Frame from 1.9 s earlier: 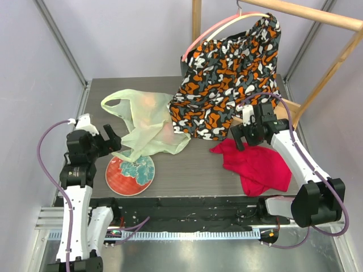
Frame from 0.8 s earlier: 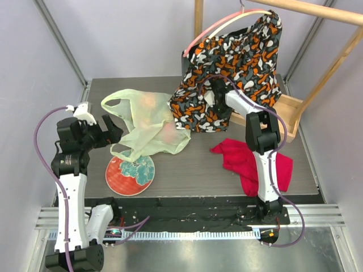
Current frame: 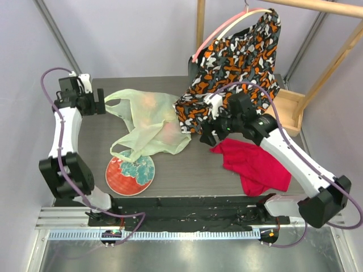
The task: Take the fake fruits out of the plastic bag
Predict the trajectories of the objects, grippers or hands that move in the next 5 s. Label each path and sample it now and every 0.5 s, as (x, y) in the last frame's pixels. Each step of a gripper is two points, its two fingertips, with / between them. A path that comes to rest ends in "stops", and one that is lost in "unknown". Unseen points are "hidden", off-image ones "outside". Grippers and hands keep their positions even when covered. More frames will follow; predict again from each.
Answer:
pale green plastic bag: (147, 124) (147, 124) (149, 124) (147, 124) (146, 126) (148, 125) (149, 124) (144, 118) (141, 104) (142, 116) (137, 80)
toy pineapple: (163, 134) (163, 134) hidden hidden hidden hidden (168, 133) hidden (141, 128) (143, 134) (129, 78)
toy peach: (148, 101) (148, 101) (148, 101) (148, 101) (146, 104) (144, 105) (142, 107) hidden hidden hidden hidden
camouflage garment on hanger: (229, 72) (231, 72) (230, 71) (230, 72) (230, 72) (230, 72) (230, 72) (230, 72) (234, 72) (237, 74) (237, 74)
robot's left gripper: (84, 112)/(104, 110) (102, 102)/(109, 101) (110, 109)/(111, 109) (111, 109)/(111, 108) (107, 107)/(107, 107) (106, 108)/(106, 108) (105, 108)/(106, 107) (103, 97)/(103, 97) (92, 80)/(92, 80) (101, 75)/(101, 75) (99, 71)/(100, 71)
robot's right gripper: (200, 140)/(210, 129) (162, 144)/(170, 135) (130, 166)/(134, 159) (112, 157)/(123, 149) (112, 160)/(124, 151) (135, 181)/(138, 164) (141, 180)/(140, 165) (139, 125)/(139, 125) (161, 58)/(161, 58) (159, 76)/(159, 76) (170, 59)/(170, 59)

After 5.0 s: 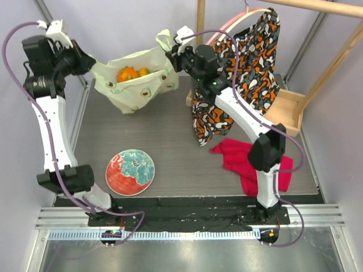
pale green plastic bag: (135, 78) (154, 96) (157, 100) (159, 103) (159, 105) (159, 107) (159, 106) (157, 105) stops
toy pineapple: (127, 75) (144, 102) (149, 107) (149, 110) (149, 115) (150, 120) (154, 114) (163, 110) (167, 108) (162, 110) (163, 122)
green toy fruit: hidden (164, 96) (163, 96) hidden hidden hidden hidden hidden hidden hidden (161, 103)
yellow toy fruit: (143, 73) (154, 92) (157, 98) hidden hidden (147, 100) hidden (149, 107) stops
robot's left gripper: (95, 60)/(95, 60) (132, 126)/(132, 126) (131, 111)/(131, 111) (133, 120)/(133, 120) (135, 125)/(136, 125) (135, 118)/(135, 117) (135, 113)/(135, 113) (116, 96)/(125, 93) (133, 93)/(142, 93) (144, 93)/(145, 92) (125, 107)/(125, 108)
robot's right gripper: (167, 54)/(167, 54) (181, 130)/(190, 123) (158, 117)/(163, 106) (148, 115)/(162, 106) (139, 113)/(153, 106) (145, 117)/(154, 112) (150, 110)/(159, 103) (163, 114)/(173, 106) (172, 106)/(180, 95) (165, 111)/(172, 101) (166, 121)/(173, 111)

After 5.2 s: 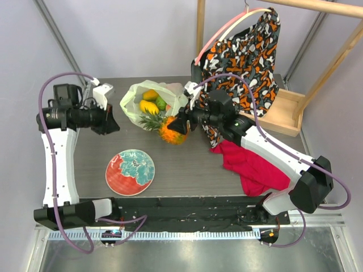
pale green plastic bag: (155, 105) (157, 104) (158, 104) (158, 104) (157, 105) (156, 107) (156, 108) (157, 108) (157, 109) (159, 113) (163, 119)
toy pineapple: (166, 128) (164, 128) (163, 128) (161, 126) (149, 130) (127, 156) (116, 169) (115, 167) (127, 166) (147, 168) (147, 170)
yellow toy fruit: (149, 108) (149, 108) (149, 108) (149, 108) (149, 108) (148, 108) (148, 108) (148, 108) (148, 108) (147, 111) (146, 118)
red toy fruit: (172, 91) (172, 91) (172, 91) (172, 91) (172, 91) (172, 91) (172, 91) (172, 91) (172, 91) (171, 94) (170, 100)
robot's left gripper: (119, 127)/(120, 127) (136, 121)/(143, 119) (143, 115)/(145, 114) (143, 123)/(144, 123) (130, 115)/(130, 116) (108, 148)/(109, 148) (105, 159)/(105, 160) (98, 142)/(112, 157) (119, 125)/(135, 128) (134, 118)/(134, 118) (140, 129)/(140, 129)
robot's right gripper: (169, 126)/(175, 117) (166, 125)/(171, 115) (166, 125)/(171, 115) (164, 124)/(170, 115) (167, 125)/(177, 110) (171, 128)/(182, 114) (172, 131)/(182, 117) (173, 125)/(181, 114) (167, 122)/(174, 113) (192, 140)/(199, 131) (196, 136)/(202, 127)

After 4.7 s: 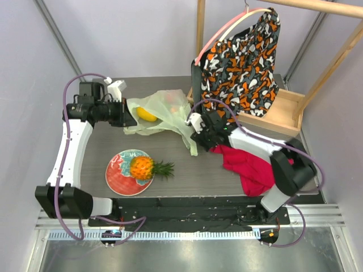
pale green plastic bag: (161, 116) (163, 120) (164, 122) (168, 124) (171, 131) (169, 134) (165, 134) stops
toy peach: (175, 109) (174, 112) hidden (178, 128) (185, 133) (186, 136) (185, 136) hidden hidden hidden hidden
green toy fruit: hidden hidden hidden (164, 126) (172, 130) hidden hidden hidden hidden (171, 130) (171, 128)
yellow toy fruit: (146, 114) (146, 119) (146, 120) (151, 127) (158, 135) (158, 137) (155, 137) stops
robot's left gripper: (137, 123)/(137, 123) (139, 128)/(139, 128) (138, 129)/(139, 129) (136, 133)/(136, 133) (137, 141)/(137, 141) (133, 137)/(133, 137) (128, 147)/(128, 147) (130, 148)/(130, 148) (130, 142)/(131, 142) stops
robot's right gripper: (202, 146)/(209, 136) (182, 122)/(187, 114) (159, 130)/(160, 127) (187, 135)/(191, 131) (200, 134)/(204, 130) (169, 142)/(171, 138) (158, 144)/(166, 132) (158, 142)/(159, 140) (171, 137)/(173, 132) (183, 137)/(188, 128) (181, 130)/(186, 121)

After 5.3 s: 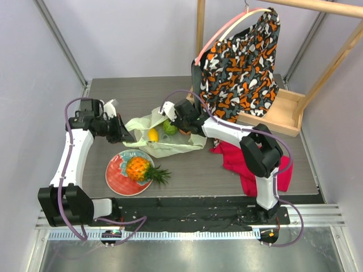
pale green plastic bag: (165, 133) (166, 132) (165, 131) (164, 125) (162, 117) (162, 112) (158, 114) (157, 114) (158, 118) (163, 127) (164, 131)
toy pineapple: (145, 171) (145, 171) (145, 171) (145, 171) (145, 171) (143, 170) (139, 176) stops
toy peach: (185, 129) (185, 130) hidden hidden (139, 146) (122, 153) (123, 146) (136, 154) (139, 156) stops
green toy fruit: (170, 128) (170, 128) (170, 126) hidden hidden (167, 120) (167, 121) (167, 121) hidden (166, 125) hidden
yellow toy fruit: (153, 135) (153, 134) (154, 135) hidden hidden hidden hidden hidden hidden (146, 123) (147, 129)
orange-yellow toy mango: hidden hidden hidden hidden hidden (161, 112) (160, 112) (158, 113) (155, 114) (154, 116) hidden
robot's left gripper: (133, 139)/(133, 139) (134, 137)/(134, 137) (135, 137)/(135, 137) (135, 125)/(135, 125) (133, 103)/(133, 103) (125, 100)/(126, 100) (121, 102)/(122, 102) (121, 104)/(122, 104) (126, 111)/(126, 111) (134, 122)/(134, 121) (135, 139)/(135, 139)
robot's right gripper: (182, 125)/(183, 123) (181, 131)/(189, 119) (184, 125)/(190, 116) (176, 123)/(183, 112) (142, 148)/(142, 134) (123, 160)/(124, 147) (125, 148)/(128, 136) (138, 159)/(142, 148) (150, 129)/(158, 114) (149, 129)/(153, 121) (172, 143)/(175, 139)

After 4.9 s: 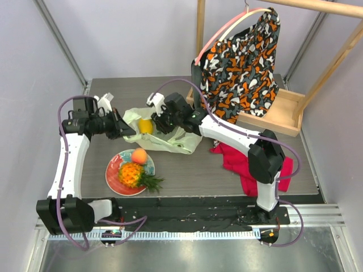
pale green plastic bag: (163, 130) (167, 134) (163, 132) (162, 129) (164, 127) (161, 121) (152, 119) (144, 119) stops
green toy fruit: hidden hidden (167, 130) hidden (164, 116) (155, 132) (139, 141) (125, 146) (121, 157) (119, 161) (121, 162)
yellow toy fruit: (145, 126) (150, 136) (149, 134) (150, 133) (151, 131) hidden hidden hidden hidden hidden hidden
orange-yellow toy mango: hidden (149, 122) hidden hidden (156, 118) hidden hidden hidden (146, 114) (146, 114) hidden
red toy fruit: hidden hidden hidden hidden hidden (174, 116) (168, 118) (162, 121) (163, 119) (162, 119) hidden
robot's left gripper: (135, 132)/(135, 132) (135, 151)/(135, 150) (135, 145)/(136, 145) (136, 144)/(137, 144) (136, 141)/(136, 141) (132, 117)/(132, 117) (124, 101)/(124, 101) (113, 106)/(113, 106) stops
robot's right gripper: (158, 129)/(161, 125) (188, 152)/(191, 147) (165, 137)/(176, 125) (162, 128)/(175, 119) (167, 127)/(174, 121) (165, 136)/(170, 126) (138, 157)/(138, 146) (133, 150)/(132, 139) (129, 159)/(127, 148) (129, 161)/(127, 144) (129, 151)/(129, 132)

